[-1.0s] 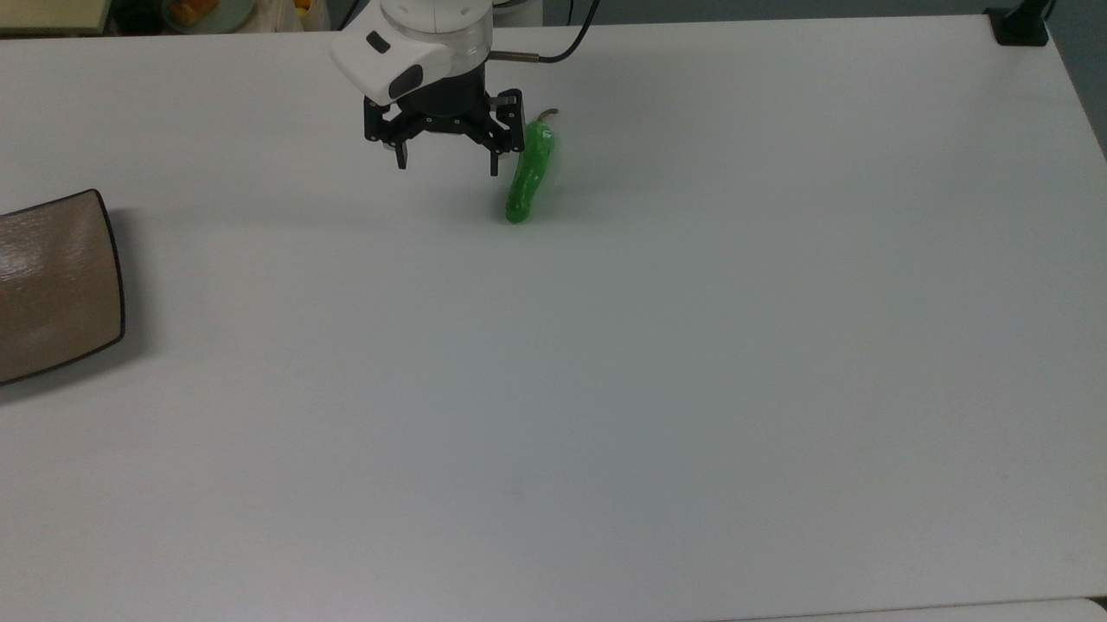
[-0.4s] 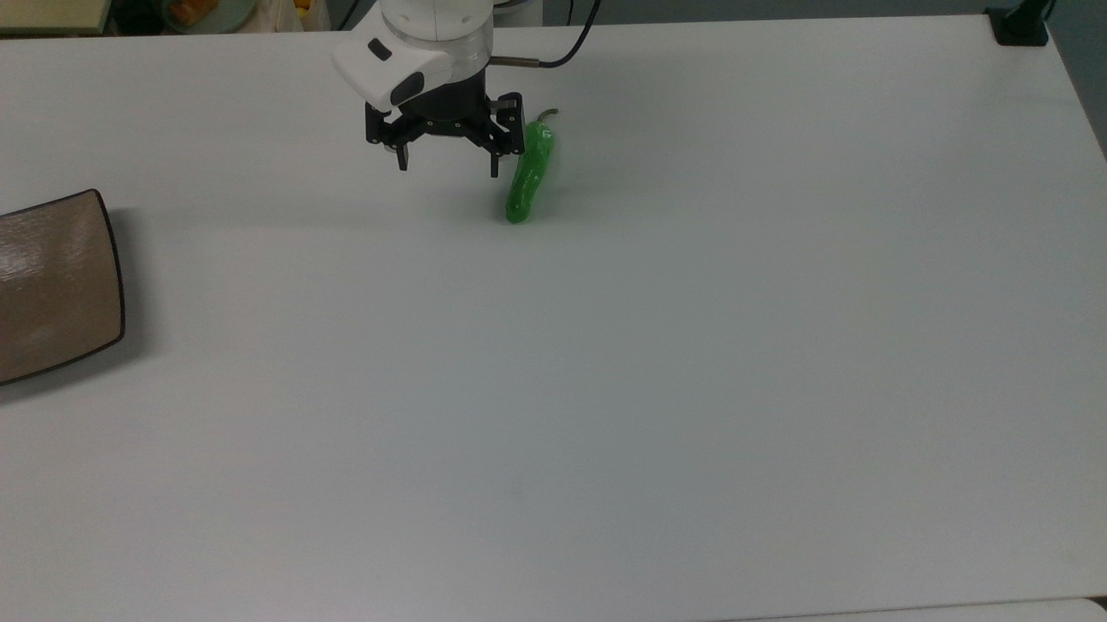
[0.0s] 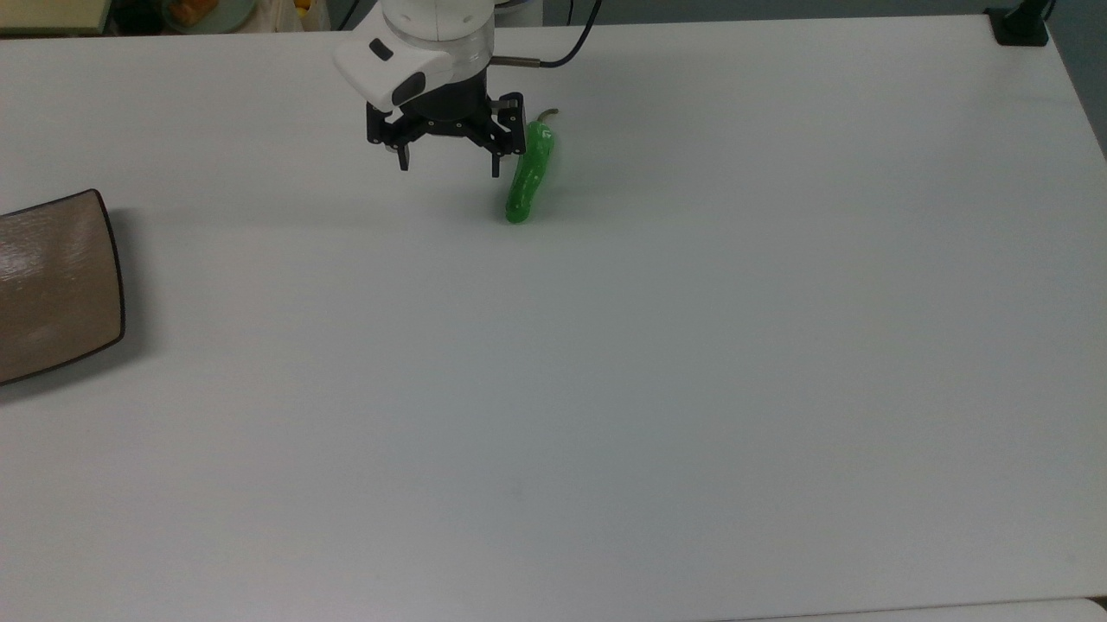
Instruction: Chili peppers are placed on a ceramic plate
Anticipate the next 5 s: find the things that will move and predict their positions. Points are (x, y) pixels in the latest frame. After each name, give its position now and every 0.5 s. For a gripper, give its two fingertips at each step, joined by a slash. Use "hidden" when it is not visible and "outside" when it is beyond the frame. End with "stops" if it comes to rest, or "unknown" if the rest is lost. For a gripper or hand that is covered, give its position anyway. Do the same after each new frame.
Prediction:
green chili pepper: (531, 169) (531, 169) (531, 169) (531, 169) (531, 169) (521, 171) (446, 172) (298, 192) (166, 231) (75, 257) (42, 306)
gripper: (409, 163)/(491, 168) (447, 163)/(529, 163) (479, 143)/(554, 141) (484, 152)/(553, 150) (506, 171)/(555, 168) (518, 173)/(541, 171) (438, 169)/(464, 166) (300, 202)/(327, 203) (173, 238)/(198, 244) (79, 251)/(99, 260) (27, 237)/(68, 265)

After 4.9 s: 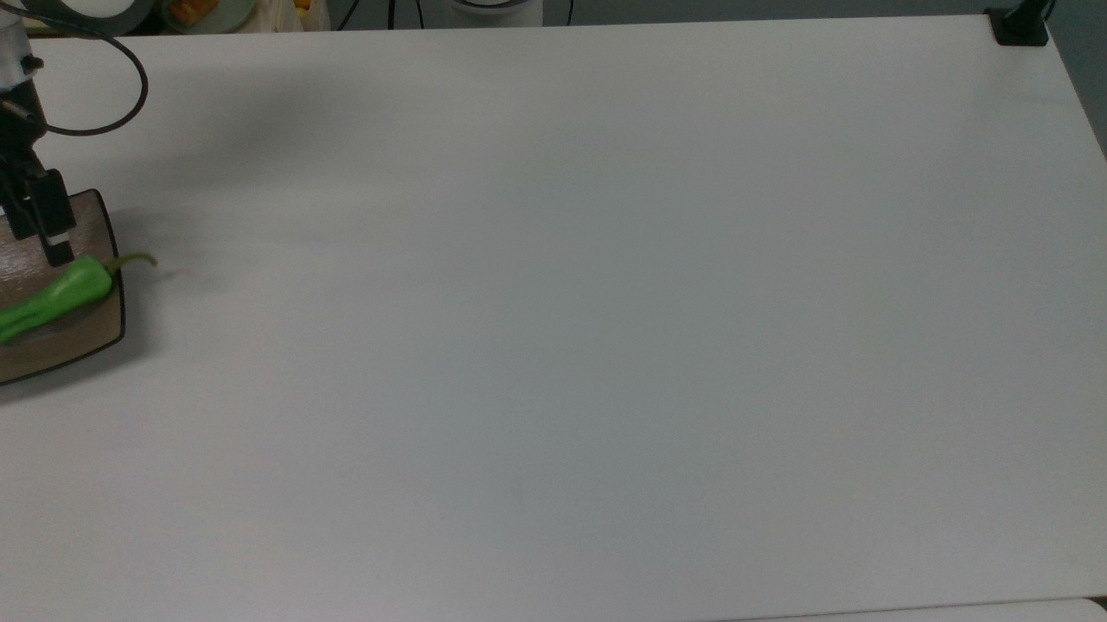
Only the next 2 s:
gripper: (30, 243)/(63, 265) (57, 238)/(103, 263) (149, 155)/(223, 171) (251, 112)/(339, 122) (399, 111)/(488, 110)

